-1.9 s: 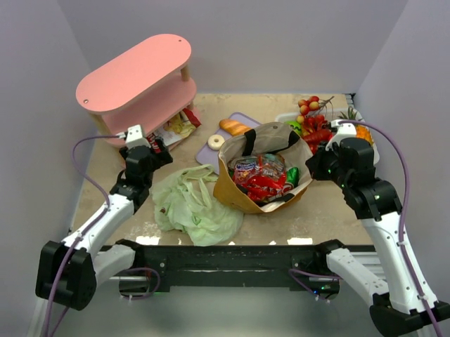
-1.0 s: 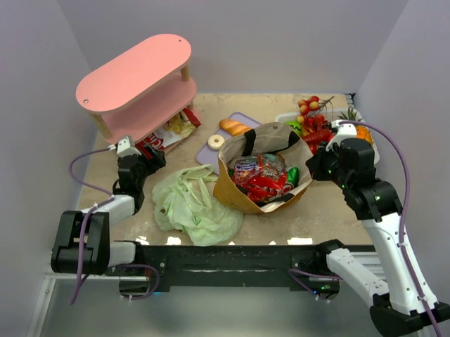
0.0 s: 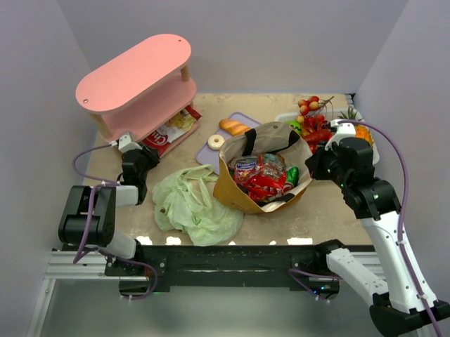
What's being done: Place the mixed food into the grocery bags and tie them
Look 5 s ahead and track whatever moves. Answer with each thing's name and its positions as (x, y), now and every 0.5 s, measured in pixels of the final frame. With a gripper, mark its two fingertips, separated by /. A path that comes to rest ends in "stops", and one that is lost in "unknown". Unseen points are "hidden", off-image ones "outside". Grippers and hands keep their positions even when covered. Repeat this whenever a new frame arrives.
red and white chip bag: (169, 131) (169, 131) (169, 131) (168, 131) (167, 130) (167, 130) (167, 130) (167, 130) (159, 137) (159, 147) (167, 145)
robot's left gripper: (151, 151)/(155, 149) (151, 155)/(151, 155) (152, 162)/(162, 156) (155, 155)/(163, 149) (154, 152)/(161, 145) (153, 155)/(160, 146) (156, 157)/(161, 149) (158, 152)/(159, 151) (153, 161)/(153, 161) (146, 149)/(146, 149) (143, 134)/(143, 134)
robot's right gripper: (308, 161)/(309, 161) (308, 160)/(308, 160) (307, 160)/(308, 160) (307, 160)/(308, 160) (307, 159)/(308, 159) (306, 159)/(307, 159) (306, 159)/(307, 159) (306, 158)/(306, 158) (306, 158)/(306, 158) (301, 159)/(310, 158) (298, 144)/(325, 141)

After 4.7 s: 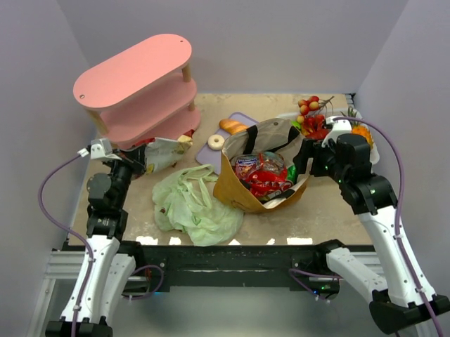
red and white chip bag: (160, 153) (172, 140) (183, 128) (207, 113) (237, 96) (256, 120) (251, 149) (247, 170) (245, 169) stops
mustard canvas tote bag: (263, 167) (263, 168) (264, 168) (264, 168) (264, 168) (262, 168) (259, 169) (256, 169) (252, 167) (247, 168) (247, 167)
light green plastic bag: (196, 205) (196, 205) (196, 204) (196, 204) (196, 204) (196, 204) (196, 205) (196, 206) (195, 211) (190, 211) (188, 211)
robot's left gripper: (143, 143)/(143, 143) (142, 122)/(142, 122) (162, 103)/(162, 103) (172, 107)/(172, 107) (164, 84)/(185, 108) (212, 114)/(231, 130) (225, 141)/(231, 146) (218, 150)/(218, 150) (210, 147)/(211, 147) (208, 144)/(209, 144) (206, 142)/(206, 143)
robot's right gripper: (295, 158)/(318, 157) (290, 134)/(317, 124) (214, 140)/(228, 110) (177, 125)/(181, 114) (224, 82)/(224, 82) (264, 127)/(264, 127) (260, 150)/(261, 150) (245, 169)/(245, 169) (244, 173)/(244, 173) (241, 168)/(266, 157) (280, 143)/(310, 138)

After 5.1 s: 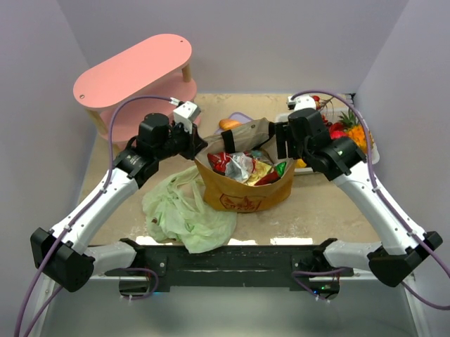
red and white chip bag: (243, 168) (238, 150) (186, 142) (147, 161) (108, 175) (88, 189) (85, 184) (79, 147) (83, 140) stops
mustard canvas tote bag: (247, 167) (247, 144) (191, 128) (143, 149) (108, 175) (95, 192) (93, 192) (91, 180) stops
light green plastic bag: (188, 211) (188, 210) (189, 213) (189, 215) (192, 218) (204, 223) (208, 223) (208, 223) (209, 222) (216, 219) (226, 216)
robot's left gripper: (206, 142)/(206, 142) (198, 118)/(198, 118) (135, 95)/(135, 95) (82, 122)/(82, 122) (56, 134)/(62, 131) (55, 105)/(92, 91) (121, 85)/(156, 87) (193, 105)/(219, 118) (199, 124)/(223, 137) (194, 135)/(216, 148) (208, 152)/(226, 164)
robot's right gripper: (283, 146)/(306, 142) (293, 117)/(294, 117) (217, 122)/(218, 121) (171, 141)/(172, 140) (140, 158)/(140, 158) (122, 158)/(123, 157) (168, 155)/(188, 141) (226, 185)/(245, 176) (223, 203)/(239, 194) (247, 186)/(247, 185) (260, 178)/(260, 178)

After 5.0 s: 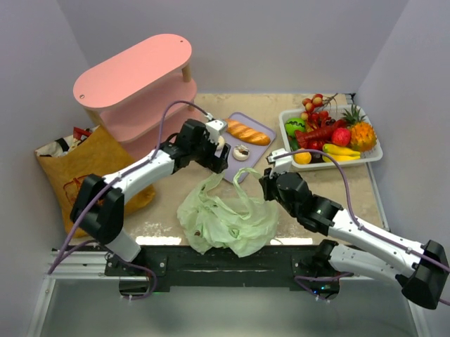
light green plastic bag: (227, 216) (228, 217) (217, 191) (209, 197) (205, 199) (201, 199) stops
chocolate-drizzled pastry: (241, 152) (241, 152) (241, 152) (241, 152) (241, 152) (241, 152) (244, 147) (246, 132) (204, 165) (192, 189) (185, 181)
robot's left gripper: (209, 155)/(227, 166) (218, 175)/(222, 178) (188, 131)/(188, 131) (192, 162)/(192, 162) (183, 158)/(183, 158) (180, 158)/(180, 158) (181, 159)/(181, 159) (181, 159)/(181, 159) (181, 159)/(181, 159) (183, 160)/(183, 160) (184, 161)/(184, 161)
robot's right gripper: (260, 179)/(261, 179) (260, 180)/(261, 180) (261, 172)/(262, 172) (254, 178)/(275, 170) (224, 135)/(248, 127) (228, 152)/(247, 147) (235, 151)/(251, 147) (244, 142)/(248, 142) (203, 165)/(204, 161) (189, 189)/(190, 186) (181, 181)/(182, 178)

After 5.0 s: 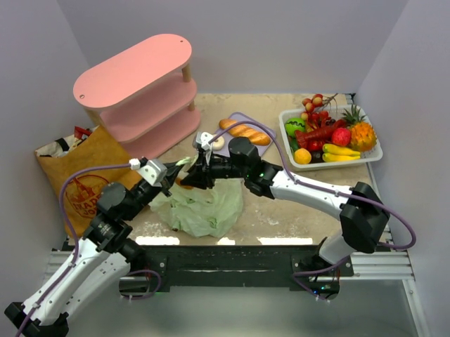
golden baguette: (244, 132) (244, 132) (244, 132) (244, 132) (244, 132) (244, 132) (244, 132) (245, 131) (245, 122) (234, 120) (200, 159)
robot's left gripper: (184, 161)/(184, 161) (185, 162)/(185, 162) (176, 161)/(176, 161) (167, 157)/(167, 157) (173, 158)/(173, 158) (169, 157)/(169, 157) (172, 158)/(172, 158) (174, 159)/(174, 159) (177, 152)/(177, 152) (183, 149)/(183, 149) (183, 149)/(183, 149)
robot's right gripper: (181, 181)/(182, 178) (180, 184)/(181, 180) (200, 195)/(202, 192) (210, 196)/(225, 185) (199, 187)/(214, 168) (215, 125)/(234, 112) (231, 135)/(246, 122) (238, 135)/(245, 127) (240, 116)/(242, 114) (228, 129)/(230, 124) (198, 161)/(198, 157)

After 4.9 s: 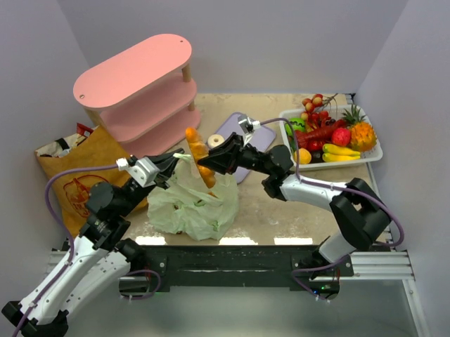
light green plastic bag: (193, 201) (189, 204) (185, 209) (186, 209) (189, 207) stops
golden baguette: (200, 157) (195, 177) (201, 194) (194, 208) (203, 202) (206, 197) (206, 200) stops
robot's left gripper: (183, 149)/(183, 149) (181, 147)/(181, 147) (175, 144)/(175, 144) (169, 140)/(169, 140) (165, 143)/(165, 143) (164, 142)/(164, 142) (168, 149)/(168, 149) (171, 151)/(171, 151) (174, 152)/(174, 152) stops
robot's right gripper: (198, 160)/(199, 157) (188, 177)/(188, 173) (195, 201)/(195, 197) (193, 214)/(194, 207) (201, 210)/(204, 205) (202, 204)/(214, 190) (189, 168)/(207, 151) (199, 152)/(218, 142) (205, 145)/(224, 136) (208, 139)/(223, 131) (203, 140)/(220, 130)

